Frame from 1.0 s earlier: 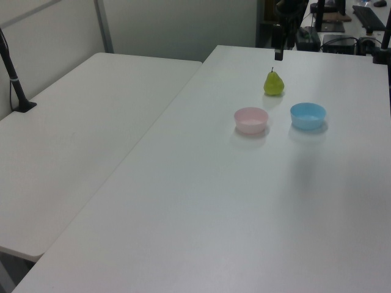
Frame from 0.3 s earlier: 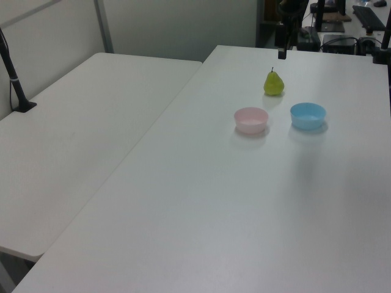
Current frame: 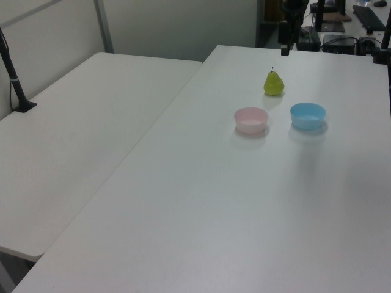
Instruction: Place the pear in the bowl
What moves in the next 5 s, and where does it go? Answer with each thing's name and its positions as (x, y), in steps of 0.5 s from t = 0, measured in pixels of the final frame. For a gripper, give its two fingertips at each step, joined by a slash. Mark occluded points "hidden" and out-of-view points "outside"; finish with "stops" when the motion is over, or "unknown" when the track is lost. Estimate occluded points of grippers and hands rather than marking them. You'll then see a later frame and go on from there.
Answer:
green pear: (274, 84) (274, 84) (274, 84) (274, 84) (274, 84) (274, 85) (268, 76) (257, 87) (252, 102) (252, 113) (252, 117)
gripper: (295, 43)/(286, 55) (293, 41)/(285, 52) (287, 49)/(279, 60) (288, 69)/(280, 80) (280, 79)/(273, 91) (275, 82)/(269, 92) (269, 74)/(263, 84) (256, 82)/(250, 92) (253, 102)/(245, 113) (252, 109)/(244, 119) (252, 105)/(242, 119)

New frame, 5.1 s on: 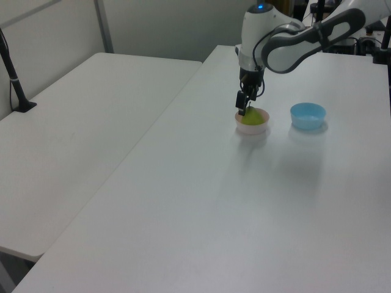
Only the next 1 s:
gripper: (252, 102)/(242, 116) (262, 76)/(251, 90) (289, 51)/(279, 66)

